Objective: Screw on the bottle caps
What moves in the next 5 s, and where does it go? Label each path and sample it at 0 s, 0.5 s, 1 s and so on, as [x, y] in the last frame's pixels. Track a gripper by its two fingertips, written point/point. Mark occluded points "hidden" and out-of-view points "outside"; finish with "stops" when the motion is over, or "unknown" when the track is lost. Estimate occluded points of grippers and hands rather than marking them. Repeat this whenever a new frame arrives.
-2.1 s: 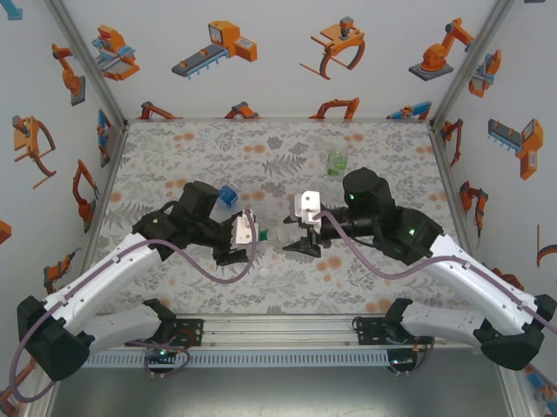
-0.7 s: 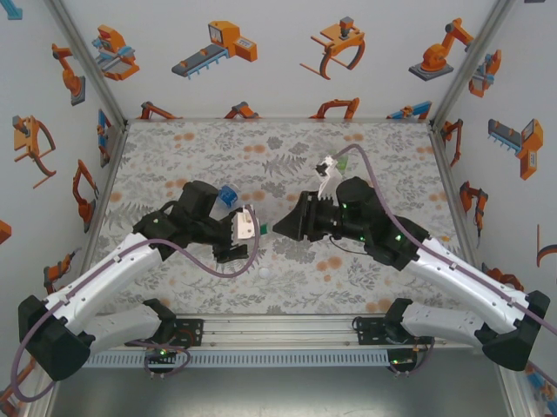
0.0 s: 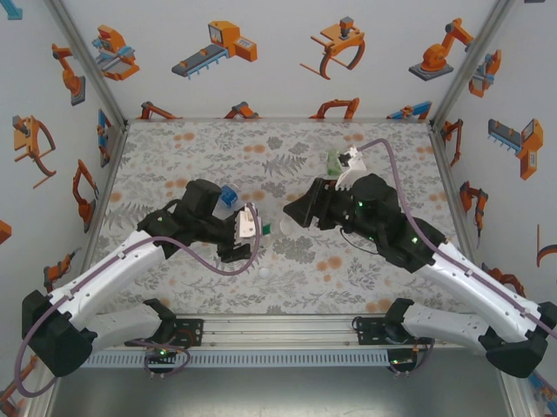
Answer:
clear bottle with green and white label: [259, 230] [259, 236] [258, 237] [256, 237] [255, 229] [255, 222] [253, 215] [274, 194] [295, 172] [310, 159] [314, 158]
robot's left gripper: [262, 232]/[262, 252] [264, 238]/[262, 257] [265, 240]/[262, 259] [261, 242]/[259, 261] [256, 235]/[257, 253] [258, 225]/[260, 243] [255, 219]/[260, 236] [250, 202]/[260, 233] [215, 177]/[240, 195] [206, 175]/[233, 187] [208, 175]/[235, 188]
robot's right gripper: [293, 191]/[309, 191] [282, 231]/[287, 208] [277, 235]/[278, 219] [275, 227]/[280, 216] [279, 204]/[288, 205] [275, 194]/[288, 199] [271, 190]/[281, 195] [287, 182]/[297, 186] [302, 140]/[315, 141] [308, 125]/[320, 124] [309, 127]/[322, 126]

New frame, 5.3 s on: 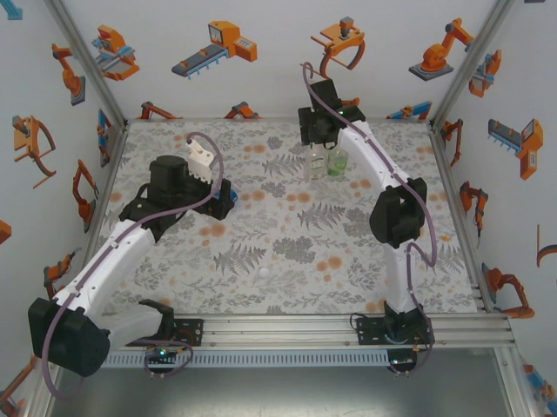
bottle with blue label: [227, 198] [227, 198] [227, 198] [227, 198] [226, 197] [236, 188] [251, 178] [258, 182] [265, 186] [268, 190] [267, 191]
robot's left gripper: [208, 177]/[235, 189] [209, 176]/[236, 185] [216, 188]/[238, 197] [213, 197]/[233, 207] [215, 200]/[228, 207] [226, 192]/[239, 200] [246, 182]/[258, 190] [266, 184]/[273, 196] [272, 186]/[278, 199] [277, 182]/[281, 202] [281, 186]/[280, 203]
robot's right gripper: [307, 127]/[325, 125] [319, 118]/[339, 117] [339, 156]/[360, 156] [342, 170]/[363, 171] [343, 170]/[362, 172] [337, 171]/[355, 175] [317, 162]/[329, 167] [287, 149]/[297, 150] [277, 144]/[282, 142] [273, 154]/[278, 149] [273, 157]/[275, 150]

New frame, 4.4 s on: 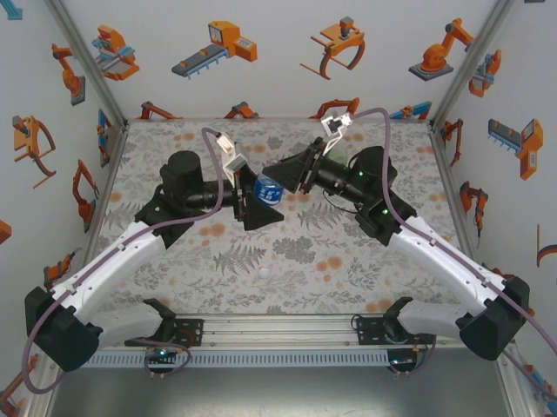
bottle with blue label: [268, 189] [267, 191] [268, 191] [270, 189] [256, 178] [232, 164] [214, 164] [209, 160] [202, 158] stops
robot's left gripper: [276, 182]/[281, 202] [281, 186]/[280, 203] [281, 186]/[281, 203] [284, 188]/[283, 205] [277, 188]/[279, 204] [233, 163]/[241, 176] [223, 167]/[230, 177] [216, 163]/[226, 172] [203, 161]/[216, 168] stops
robot's right gripper: [273, 152]/[278, 148] [273, 157]/[275, 150] [273, 156]/[276, 150] [280, 150]/[283, 143] [287, 154]/[293, 143] [279, 169]/[289, 162] [261, 217]/[274, 212] [261, 242]/[273, 238] [250, 258]/[264, 253] [255, 261]/[265, 256] [272, 246]/[282, 243]

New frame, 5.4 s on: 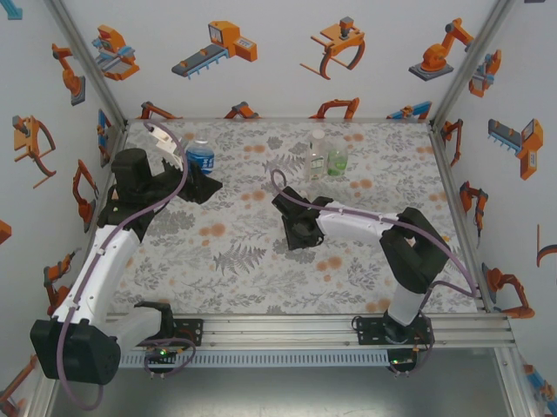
robot's right gripper: [290, 235]/[299, 233] [288, 236]/[299, 234] [286, 235]/[297, 233] [285, 236]/[297, 234] [286, 238]/[298, 236] [286, 238]/[294, 236] [286, 234]/[293, 234] [292, 232]/[300, 236] [302, 232]/[315, 233] [287, 233]/[301, 231] [287, 237]/[298, 235]

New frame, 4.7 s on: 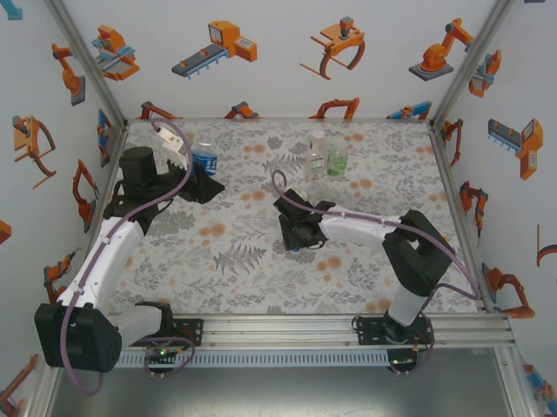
bottle with blue label: [204, 162] [204, 162] [211, 166] [233, 187] [247, 214] [250, 230] [249, 236] [249, 239] stops
blue and white cap: [296, 248] hidden hidden hidden [292, 226] [285, 230] [275, 232] [272, 236] stops
robot's left gripper: [207, 166]/[220, 172] [207, 166]/[220, 172] [213, 169]/[226, 176] [239, 188]/[248, 201] [253, 214]/[256, 234] [256, 225]/[256, 246] [257, 230]/[255, 252] [256, 232]/[254, 254] stops
robot's right gripper: [286, 234]/[299, 232] [288, 237]/[298, 235] [288, 233]/[297, 231] [291, 214]/[300, 210] [287, 221]/[292, 211] [276, 232]/[279, 219] [268, 231]/[270, 218] [265, 237]/[266, 224] [265, 236]/[266, 224] [261, 239]/[262, 226] [264, 247]/[261, 234]

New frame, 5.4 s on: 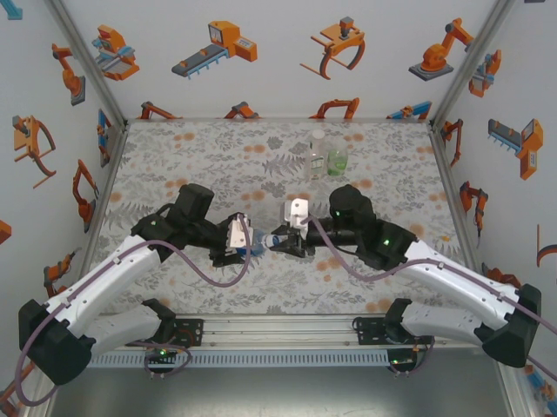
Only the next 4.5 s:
bottle with blue label: [250, 242] [248, 239] [246, 236] [248, 235] [250, 234] stops
blue and white cap: [272, 241] [270, 237] [268, 233] [269, 231] [271, 230] stops
robot's left gripper: [256, 236]/[254, 258] [251, 231]/[252, 253] [250, 229]/[251, 250] [254, 225]/[255, 247] [255, 226]/[256, 248] [256, 227]/[256, 249] [256, 227]/[256, 249] [253, 227]/[254, 248] [251, 225]/[253, 246] [256, 226]/[257, 247]
robot's right gripper: [266, 242]/[267, 229] [269, 217]/[276, 218] [271, 212]/[281, 219] [280, 184]/[295, 182] [275, 227]/[277, 206] [268, 235]/[268, 214] [265, 233]/[265, 220] [265, 214]/[272, 210] [273, 208]/[279, 212] [272, 191]/[290, 192]

